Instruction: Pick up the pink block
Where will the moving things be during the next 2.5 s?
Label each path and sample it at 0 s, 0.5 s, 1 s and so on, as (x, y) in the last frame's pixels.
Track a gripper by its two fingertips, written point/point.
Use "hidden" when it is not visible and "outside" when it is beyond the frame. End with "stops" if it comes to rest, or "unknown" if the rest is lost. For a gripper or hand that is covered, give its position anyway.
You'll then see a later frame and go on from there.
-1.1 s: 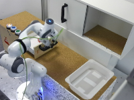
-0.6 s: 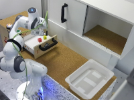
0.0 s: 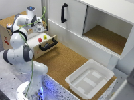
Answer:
gripper: (38, 30)/(30, 31) (38, 33)/(30, 35) (41, 35)/(34, 37) (44, 36)/(37, 38) (43, 36)/(37, 38) (42, 36)/(40, 37)

